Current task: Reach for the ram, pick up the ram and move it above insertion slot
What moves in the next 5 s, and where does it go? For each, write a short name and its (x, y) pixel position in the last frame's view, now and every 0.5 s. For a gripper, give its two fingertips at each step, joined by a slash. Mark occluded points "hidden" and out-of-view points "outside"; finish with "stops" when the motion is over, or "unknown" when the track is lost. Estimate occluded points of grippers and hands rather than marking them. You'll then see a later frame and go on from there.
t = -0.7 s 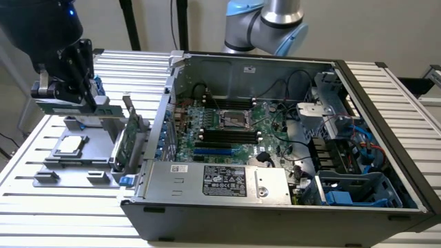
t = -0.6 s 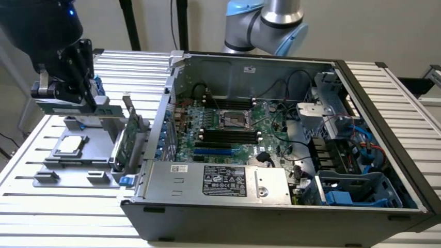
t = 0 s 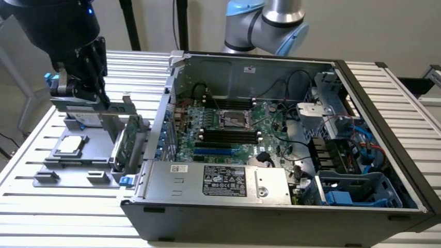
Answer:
green RAM stick: (94, 107) (104, 105) (114, 103) (122, 101) (130, 99) (139, 98) (148, 96) (157, 93) (166, 91) (175, 88) (184, 86)
gripper: (117, 107)/(117, 108) (128, 105)/(127, 107) (138, 103)/(137, 105) (147, 101)/(147, 103) (156, 99)/(156, 101) (165, 97)/(164, 98) (173, 94)/(173, 96) (182, 93)/(182, 94) (189, 90)/(189, 92) (197, 88)/(197, 89) (206, 85)/(206, 87)

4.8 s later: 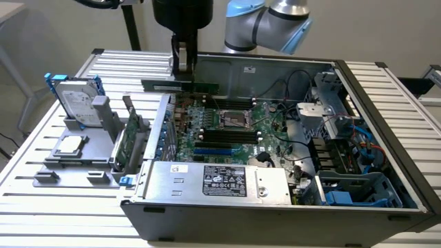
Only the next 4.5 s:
green RAM stick: (181, 87) (189, 85) (198, 82) (207, 81) (215, 78) (221, 76) (225, 74) (227, 72) stops
gripper: (202, 86)/(202, 88) (211, 84)/(211, 85) (219, 82)/(219, 83) (227, 80)/(227, 81) (235, 78)/(235, 79) (239, 75)/(240, 76) (241, 73)/(241, 74) (243, 72)/(243, 73) stops

